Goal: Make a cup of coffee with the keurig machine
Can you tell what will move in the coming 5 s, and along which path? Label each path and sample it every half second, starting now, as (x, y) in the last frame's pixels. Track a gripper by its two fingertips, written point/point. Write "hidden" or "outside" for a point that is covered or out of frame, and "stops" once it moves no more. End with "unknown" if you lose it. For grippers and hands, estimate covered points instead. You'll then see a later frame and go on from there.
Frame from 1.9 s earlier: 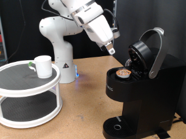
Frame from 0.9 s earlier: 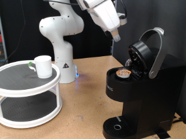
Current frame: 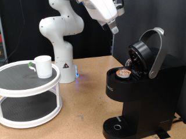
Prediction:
silver coffee machine handle: (154, 52) (154, 52) (154, 52) (154, 52) (154, 52) (154, 52) (154, 51) (153, 51) (144, 52) (139, 56) (137, 58)
black coffee machine lid: (141, 58) (141, 58) (141, 58) (141, 58) (141, 58) (141, 58) (141, 58) (141, 58) (136, 59) (133, 63) (131, 64)
gripper: (115, 34)/(108, 31) (116, 33)/(108, 30) (139, 31)/(129, 29) (145, 31)/(134, 28) (153, 27)/(142, 25) (160, 24)/(152, 24) (162, 24)/(161, 24) (164, 31)/(164, 31) (159, 30)/(159, 30) (140, 34)/(140, 34) (131, 39)/(131, 39)

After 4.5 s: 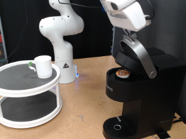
silver coffee machine handle: (139, 56) (137, 58) (134, 61) (131, 67) (131, 68) (130, 71) stops
black coffee machine lid: (133, 63) (131, 64) (131, 65) (130, 68) (129, 68) stops
gripper: (140, 34)/(140, 34) (131, 39)/(131, 39) (126, 43)/(126, 43) (117, 50)/(117, 49) (106, 58)/(106, 58) (103, 64)/(103, 64) (104, 69)/(104, 69) (105, 68)/(104, 68) (109, 54)/(109, 54) (111, 46)/(111, 46) (110, 47)/(110, 47)

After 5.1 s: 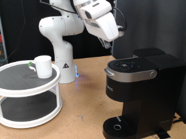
gripper: (110, 47)/(110, 47) (104, 46)/(104, 46) (97, 45)/(97, 45) (93, 41)/(93, 41) (92, 40)/(92, 40) (83, 36)/(83, 36) (79, 36)/(79, 36) (66, 27)/(66, 27) (64, 27)/(64, 27) (55, 27)/(55, 27) (51, 25)/(51, 25)

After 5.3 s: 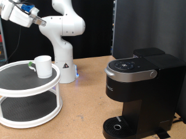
gripper: (47, 25)/(47, 25) (44, 25)/(44, 25) (39, 27)/(39, 27) (38, 28)/(38, 28) (37, 33)/(37, 33) (35, 38)/(35, 38) (32, 44)/(32, 44) (31, 49)/(31, 47) (28, 54)/(31, 47) (27, 59)/(31, 51) (31, 62)/(33, 54)

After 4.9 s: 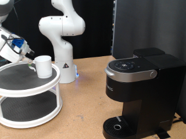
white mug: (42, 67) (42, 67) (42, 67) (42, 67) (42, 67) (44, 63) (47, 55) (53, 54) (61, 59) (69, 64) (76, 72)
gripper: (30, 61)/(32, 54) (33, 63)/(34, 56) (34, 65)/(36, 58) (34, 67)/(35, 60) (33, 67)/(34, 61) (33, 65)/(34, 63) (34, 63)/(35, 63) (39, 51)/(39, 51) (44, 53)/(45, 52) (60, 60)/(60, 60) (63, 64)/(64, 63)

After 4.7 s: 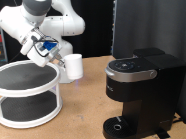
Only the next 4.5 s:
white mug: (73, 67) (78, 76) (80, 80) (83, 88) (85, 96) (90, 101) (96, 104) (103, 106) (108, 110) (112, 114)
gripper: (63, 62)/(64, 62) (64, 67)/(64, 67) (70, 74)/(71, 74) (71, 78)/(71, 77) (73, 86)/(73, 85) (77, 94)/(77, 93) (81, 101)/(82, 100) (89, 101)/(90, 100) (95, 102)/(95, 101) (99, 106)/(100, 105)

